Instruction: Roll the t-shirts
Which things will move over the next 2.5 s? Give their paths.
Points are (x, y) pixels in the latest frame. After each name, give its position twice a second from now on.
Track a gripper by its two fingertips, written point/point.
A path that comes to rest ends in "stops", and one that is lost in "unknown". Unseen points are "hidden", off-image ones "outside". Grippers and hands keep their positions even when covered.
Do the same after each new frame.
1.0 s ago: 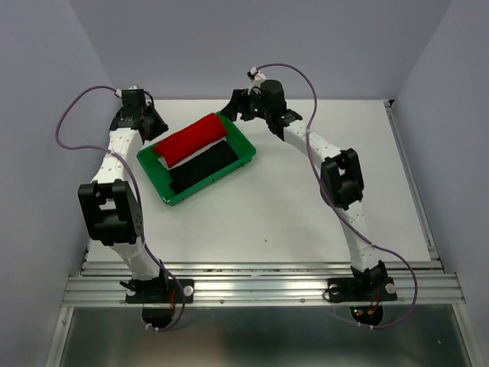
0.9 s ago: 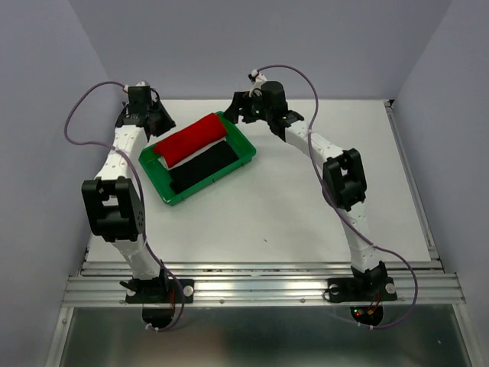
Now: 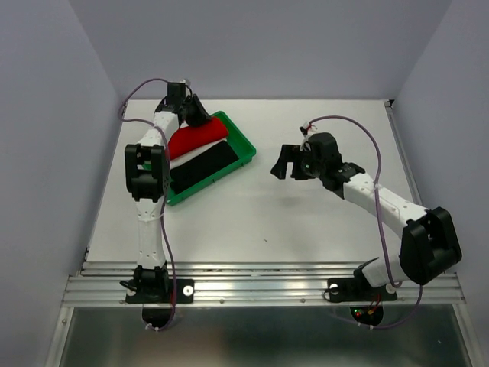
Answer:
robot's left gripper: (209, 121)/(211, 120) (204, 105)/(207, 103) (192, 123)/(196, 121) (194, 133)/(197, 131) (187, 108)/(196, 106) (193, 159)/(206, 158)
robot's right gripper: (271, 171)/(290, 170) (278, 168)/(298, 168) (282, 171)/(303, 171) (283, 175)/(305, 176) (309, 178)/(334, 184) (334, 179)/(360, 190)

